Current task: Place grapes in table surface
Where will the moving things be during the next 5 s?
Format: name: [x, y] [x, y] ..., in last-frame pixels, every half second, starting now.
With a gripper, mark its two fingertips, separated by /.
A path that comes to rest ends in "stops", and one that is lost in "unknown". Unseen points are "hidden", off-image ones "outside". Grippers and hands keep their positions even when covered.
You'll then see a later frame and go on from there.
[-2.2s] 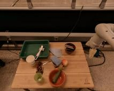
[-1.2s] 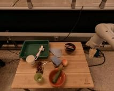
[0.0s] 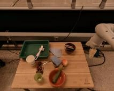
robot's right gripper: [89, 59]/[85, 48] [86, 59]/[82, 48] [76, 60]/[72, 48] [65, 60]/[59, 49] [57, 62]/[50, 52] [50, 66]/[43, 57] [48, 68]/[40, 59] [47, 68]/[40, 60] [46, 70]/[38, 62] [45, 71]/[37, 64] [44, 71]/[36, 64]

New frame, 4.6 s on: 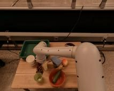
bunch of dark red grapes: [40, 67] [40, 68] [40, 68] [40, 68] [41, 66] [40, 65] [38, 64] [37, 64] stops
robot's right gripper: [45, 71]/[37, 64] [44, 71]/[36, 65] [41, 70]/[38, 67] [42, 68]/[41, 68] [42, 66]/[41, 66] [40, 65]/[40, 64] [38, 63]/[37, 63] [37, 63]/[36, 63] stops

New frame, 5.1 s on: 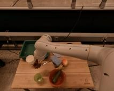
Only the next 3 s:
bunch of dark red grapes: [37, 64] [38, 64] [38, 63] stops
robot's right gripper: [38, 64]/[37, 63] [40, 64]/[39, 63] [41, 63]/[40, 62] [40, 63]/[39, 62] [40, 62]/[39, 62] [40, 63]/[38, 62] [42, 65]/[35, 60]

